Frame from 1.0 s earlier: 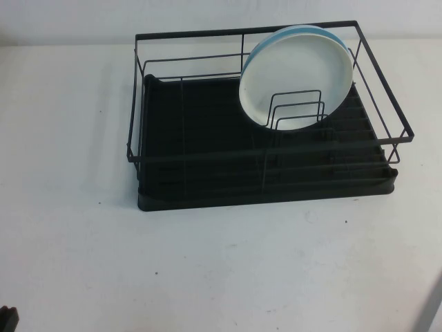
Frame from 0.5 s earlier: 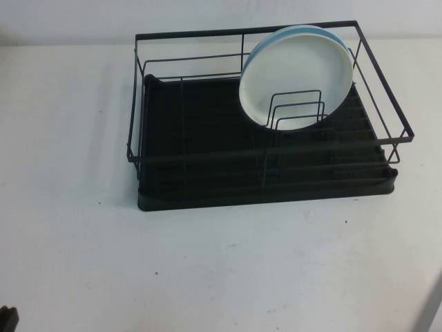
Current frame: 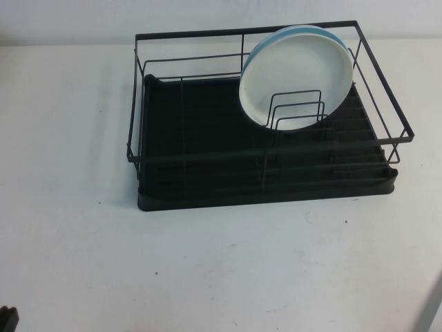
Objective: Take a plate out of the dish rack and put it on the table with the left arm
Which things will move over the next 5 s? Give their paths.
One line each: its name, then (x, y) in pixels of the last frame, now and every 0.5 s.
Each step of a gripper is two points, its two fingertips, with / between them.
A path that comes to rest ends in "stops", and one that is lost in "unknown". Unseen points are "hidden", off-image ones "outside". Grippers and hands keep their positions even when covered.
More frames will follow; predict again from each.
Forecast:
robot's left gripper: (10, 319)/(10, 319) (14, 317)/(14, 317) outside (6, 223)/(6, 223) (93, 51)/(102, 61) (238, 27)/(258, 59) (275, 36)/(294, 64) (278, 41)/(297, 65) (271, 44)/(290, 64) (272, 56)/(284, 69) outside/(287, 4)

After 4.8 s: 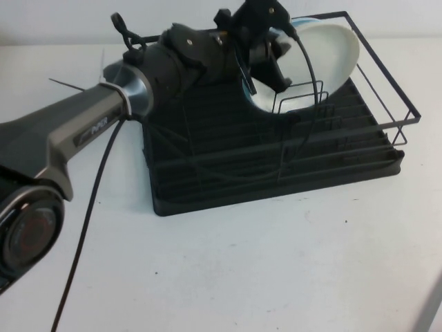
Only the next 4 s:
white plate: (304, 69) (297, 106) (287, 151) (269, 229) (258, 275) stops
robot's left gripper: (281, 42)/(285, 46) outside (253, 142)/(256, 143) (224, 234)/(232, 238) (187, 210)/(203, 223) (108, 159)/(109, 160) (45, 260)/(45, 260) (19, 291)/(19, 291) outside

